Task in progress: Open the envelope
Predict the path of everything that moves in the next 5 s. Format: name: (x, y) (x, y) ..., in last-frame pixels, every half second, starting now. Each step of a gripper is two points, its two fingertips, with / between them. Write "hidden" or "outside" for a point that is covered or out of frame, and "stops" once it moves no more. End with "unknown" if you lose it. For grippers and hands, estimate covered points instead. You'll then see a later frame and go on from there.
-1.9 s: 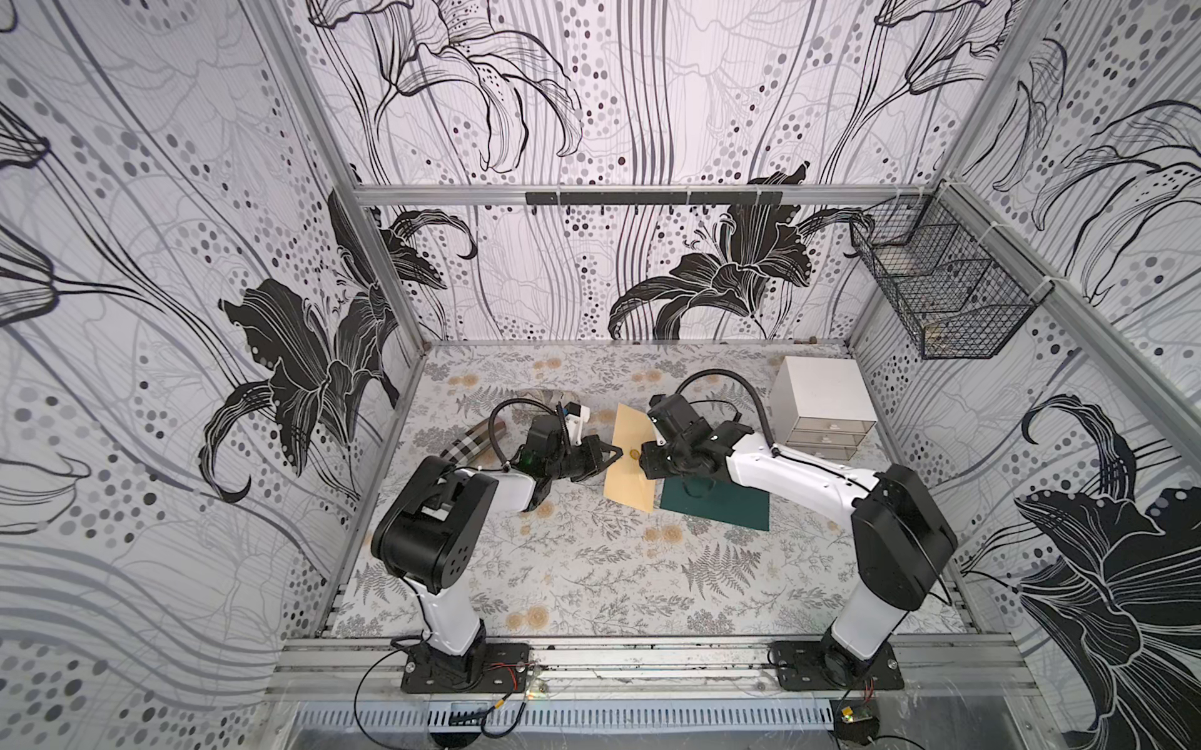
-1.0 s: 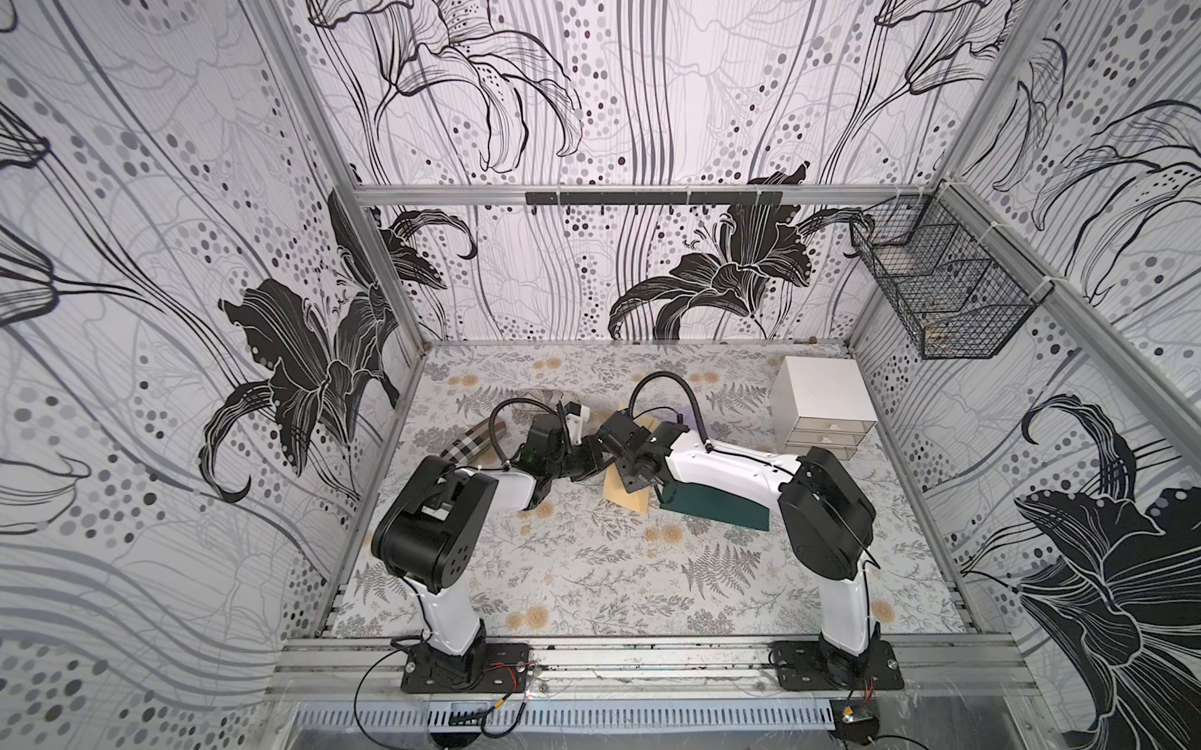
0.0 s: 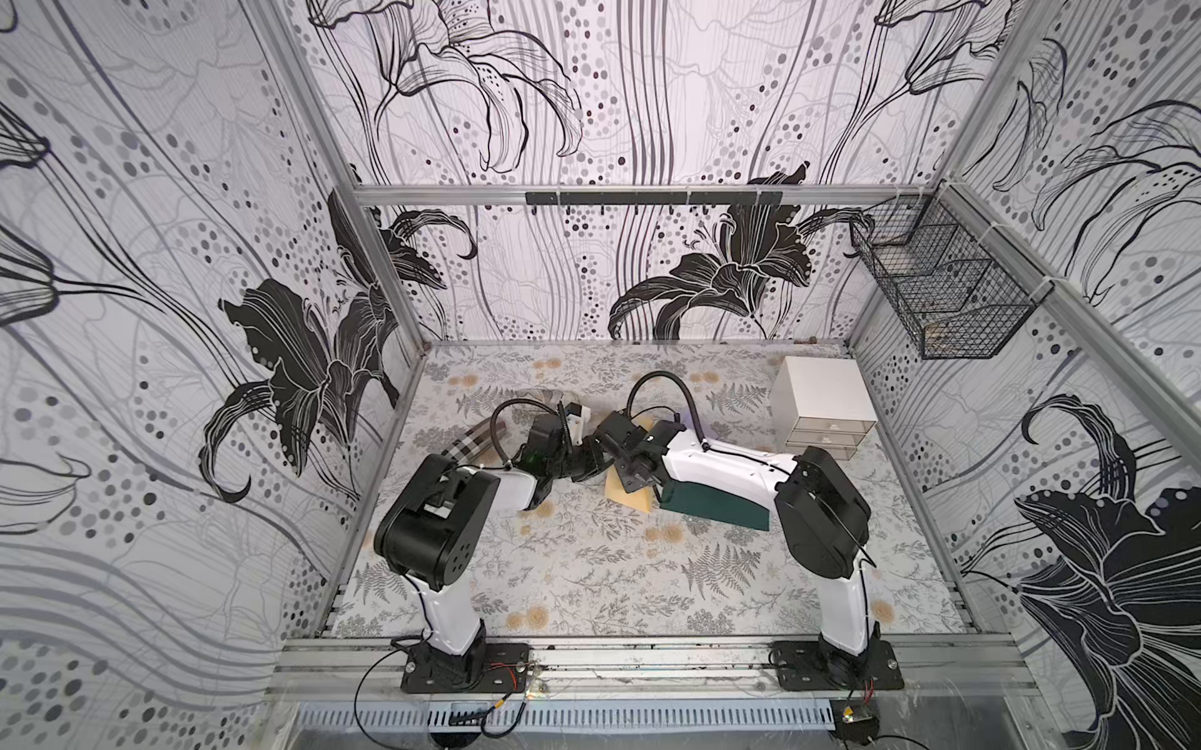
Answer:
yellow envelope: (636, 463) (636, 465) (638, 462) (637, 460) (636, 459) (637, 459) (636, 456) (614, 451) (592, 454) (588, 469) (584, 484)
robot's left gripper: (622, 453)/(622, 453) (622, 453)/(622, 453) (622, 453)/(622, 453) (622, 453)/(622, 453) (622, 453)/(622, 452) (622, 452)/(622, 451) (620, 448)/(621, 448) (601, 436)/(602, 436) (561, 474)/(562, 474) (543, 492)/(556, 480) (547, 495)/(563, 489)
robot's right gripper: (642, 470)/(646, 468) (649, 473)/(653, 472) (667, 480)/(675, 479) (669, 485)/(677, 485) (641, 467)/(653, 466) (646, 469)/(659, 469) (665, 473)/(677, 474) (678, 473)/(692, 472) stops

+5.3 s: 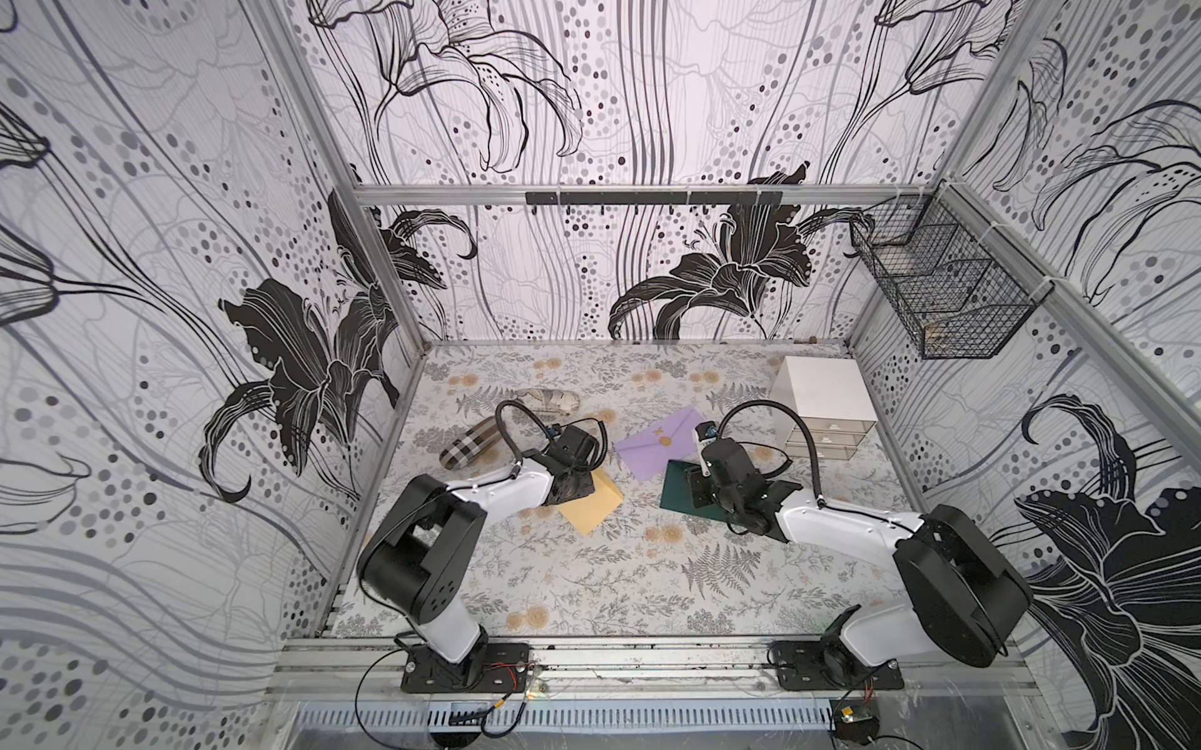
dark green envelope: (715, 495) (715, 495) (715, 495) (715, 495) (715, 495) (721, 498) (735, 503) (749, 508) (746, 501) (744, 490) (756, 499)
robot's left gripper: (567, 489)/(579, 485) (595, 463)/(604, 462) (573, 467)/(580, 463) (568, 460)/(578, 453) (569, 447)/(586, 440) stops
robot's right gripper: (685, 475)/(701, 471) (686, 474)/(701, 470) (688, 471)/(703, 467) (685, 482)/(700, 478) (688, 498)/(704, 499) (681, 499)/(697, 502) (719, 519)/(734, 524) (736, 501)/(750, 506) (717, 476)/(731, 480) (720, 470)/(733, 475) (734, 466)/(749, 473)

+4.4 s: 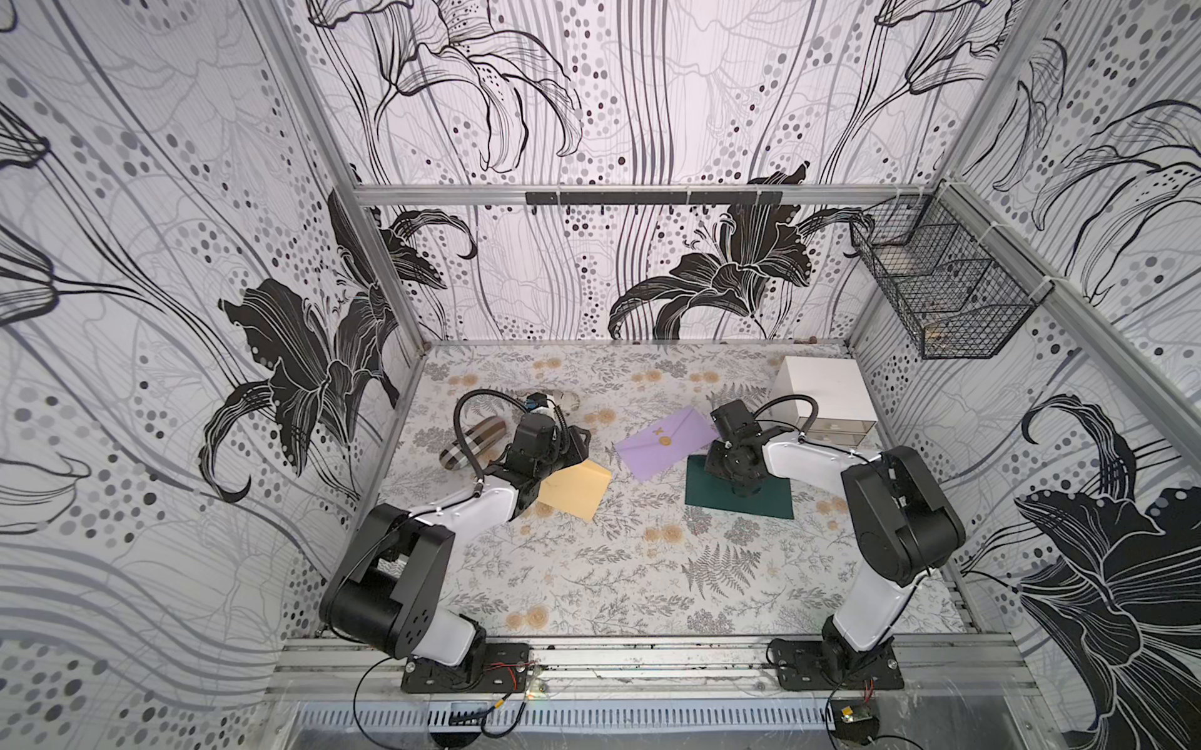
yellow envelope: (569, 484) (569, 484) (569, 484) (569, 484) (563, 487) (558, 487) (552, 487) (552, 487) (552, 487) (563, 459) (561, 457)
purple envelope: (666, 442) (666, 442) (664, 444) (663, 446) (650, 474) (648, 483) stops
robot's left gripper: (573, 441)/(590, 435) (574, 442)/(591, 437) (571, 439)/(588, 434) (571, 445)/(588, 439) (574, 447)/(591, 441) (562, 455)/(578, 448) (551, 412)/(571, 403) (549, 499)/(568, 490) (569, 477)/(586, 468) (563, 441)/(578, 431) (552, 420)/(571, 408)
robot's right gripper: (714, 468)/(727, 473) (733, 477)/(747, 483) (676, 440)/(690, 444) (646, 460)/(660, 464) (638, 492)/(652, 493) (634, 510)/(649, 510) (643, 509)/(658, 510) (660, 485)/(674, 489) (662, 483)/(676, 487) (652, 491)/(666, 493) (637, 489)/(651, 490)

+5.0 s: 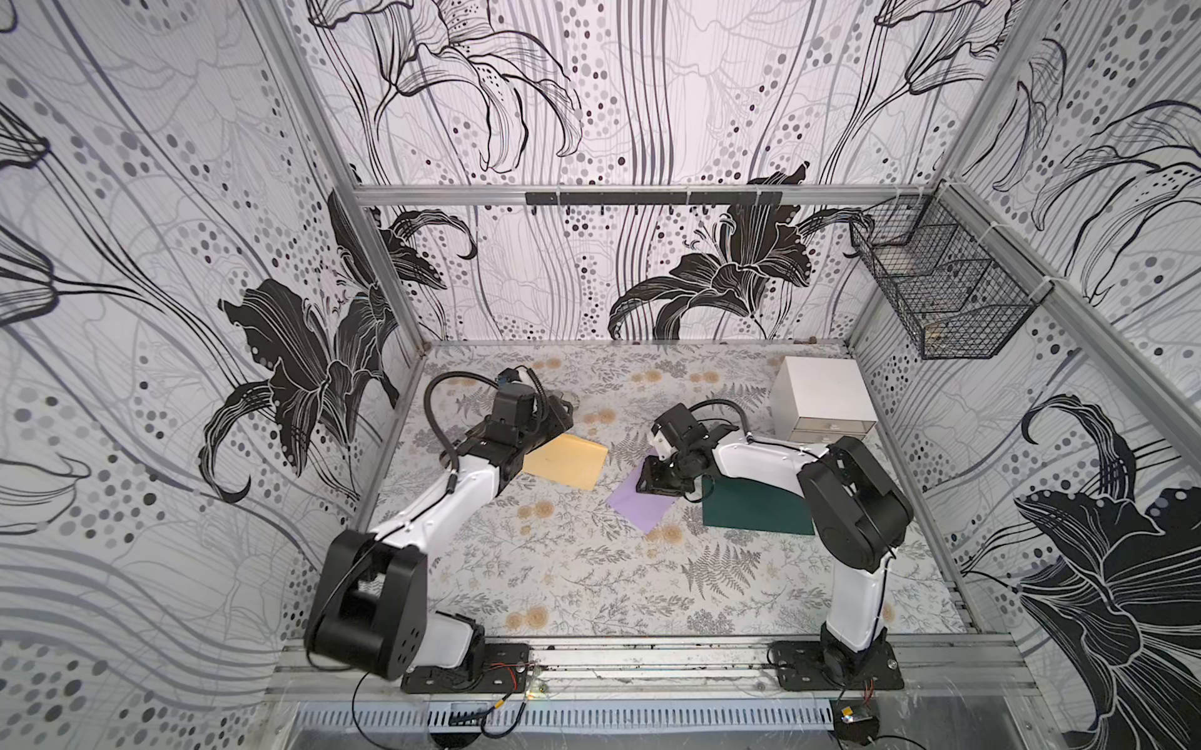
purple envelope: (651, 487) (625, 507) (623, 509) (626, 506) (627, 504) (627, 504) (626, 503) (625, 501) (644, 485) (691, 430) (689, 409)
robot's left gripper: (552, 420)/(571, 408) (531, 497)/(551, 483) (588, 492)/(609, 483) (600, 500)/(621, 492) (605, 497)/(625, 488) (606, 496)/(625, 487) (606, 496)/(625, 487) (607, 495)/(626, 486) (591, 489)/(617, 477) (611, 462)/(629, 446) (646, 453)/(655, 435)
robot's right gripper: (637, 489)/(651, 491) (595, 520)/(609, 520) (668, 474)/(682, 479) (672, 485)/(686, 490) (668, 480)/(683, 486) (669, 483)/(682, 489) (666, 476)/(678, 484) (669, 472)/(670, 473) (690, 464)/(690, 464) (736, 418)/(736, 419) (741, 403)/(741, 403)

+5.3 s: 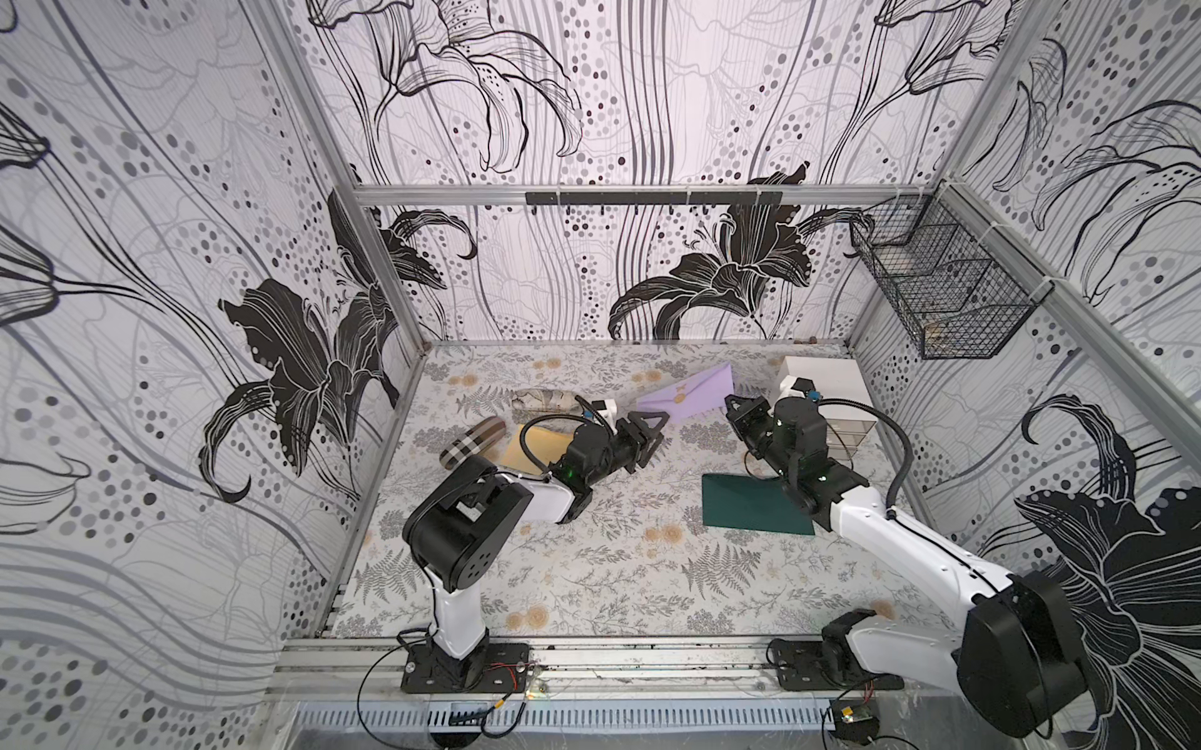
purple envelope: (685, 397) (683, 403) (677, 403) (631, 407) (646, 430) (654, 444) (653, 445) (652, 446) (651, 445) (667, 444) (672, 419)
robot's left gripper: (658, 432)/(664, 414) (658, 413)/(660, 403) (651, 405)/(651, 404) (612, 401)/(613, 401) (626, 429)/(627, 429) (632, 428)/(633, 428) (632, 431)/(632, 431) (630, 434)/(630, 434) (629, 432)/(629, 431) (618, 433)/(628, 426) (619, 431)/(629, 424)
robot's right gripper: (728, 398)/(728, 399) (731, 414)/(732, 415) (729, 419)/(729, 420) (710, 424)/(727, 433) (673, 413)/(692, 419) (652, 421)/(669, 427) (658, 423)/(671, 428) (660, 420)/(666, 423) (661, 424)/(664, 425) (669, 427)/(669, 427) (692, 408)/(692, 408)

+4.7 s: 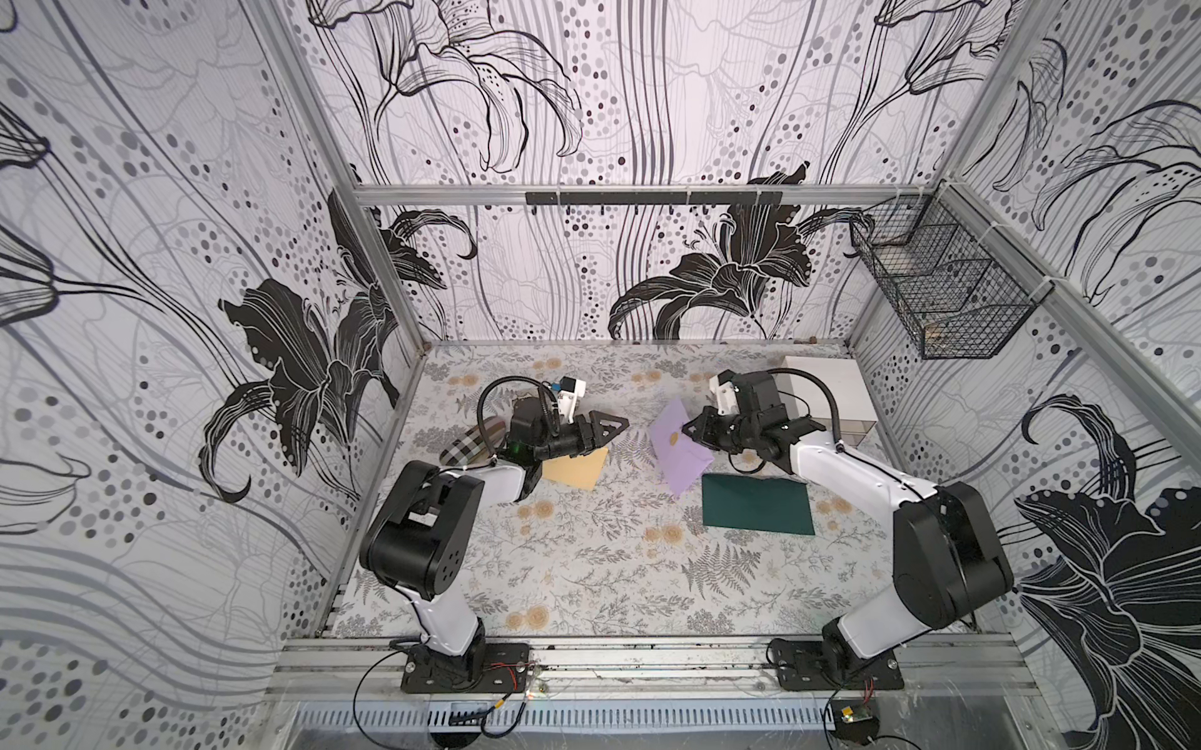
purple envelope: (677, 446) (670, 405) (644, 411) (642, 411) (640, 414) (638, 414) (638, 409) (635, 412) (635, 412) (636, 414) (635, 424)
robot's right gripper: (684, 428)/(684, 428) (684, 399)/(684, 399) (659, 405)/(659, 405) (657, 404)/(657, 405) (655, 410)/(655, 411) (653, 408)/(653, 408) (653, 401)/(653, 402) (651, 409)/(651, 409) (650, 413)/(658, 419) (659, 412)/(679, 414) (639, 444)/(659, 440)

